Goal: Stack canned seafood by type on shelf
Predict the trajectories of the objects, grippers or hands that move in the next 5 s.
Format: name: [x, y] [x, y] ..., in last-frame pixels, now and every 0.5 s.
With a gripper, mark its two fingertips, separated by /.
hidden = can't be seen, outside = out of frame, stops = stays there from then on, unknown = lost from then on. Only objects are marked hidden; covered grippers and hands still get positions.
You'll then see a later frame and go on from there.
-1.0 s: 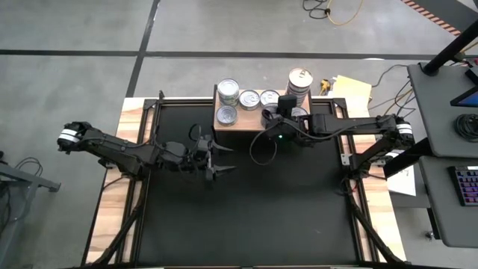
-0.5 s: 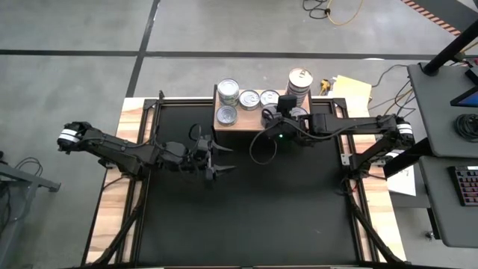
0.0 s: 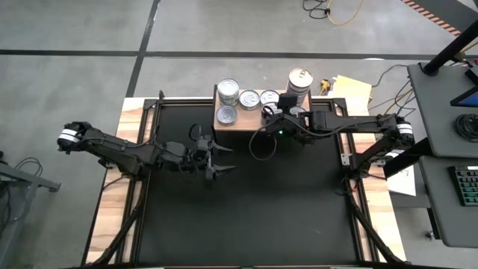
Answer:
left gripper: [234, 150]/[236, 167] [234, 150]/[236, 167] [234, 150]/[236, 167] [234, 151]/[236, 167] [234, 151]/[236, 167] [234, 152]/[236, 168] [235, 155]/[238, 170] [244, 162]/[244, 181] [237, 153]/[236, 175] [217, 147]/[216, 168] [196, 141]/[196, 161]
right gripper: [279, 108]/[264, 119] [279, 108]/[264, 119] [279, 108]/[264, 119] [281, 108]/[264, 120] [283, 107]/[264, 121] [283, 112]/[264, 128] [276, 133]/[264, 152] [267, 164]/[264, 188] [283, 163]/[280, 189] [290, 158]/[292, 183] [297, 152]/[304, 178]

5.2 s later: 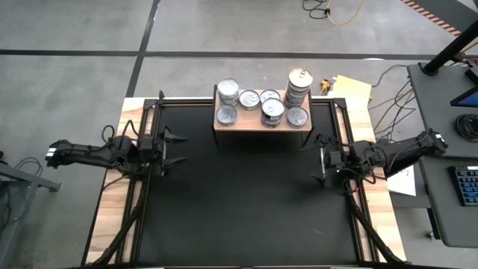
left gripper: [188, 139]/[187, 158] [187, 142]/[186, 160] [185, 144]/[185, 161] [186, 145]/[186, 162] [186, 145]/[186, 162] [188, 145]/[188, 163] [190, 146]/[190, 164] [191, 147]/[191, 165] [193, 148]/[193, 166] stops

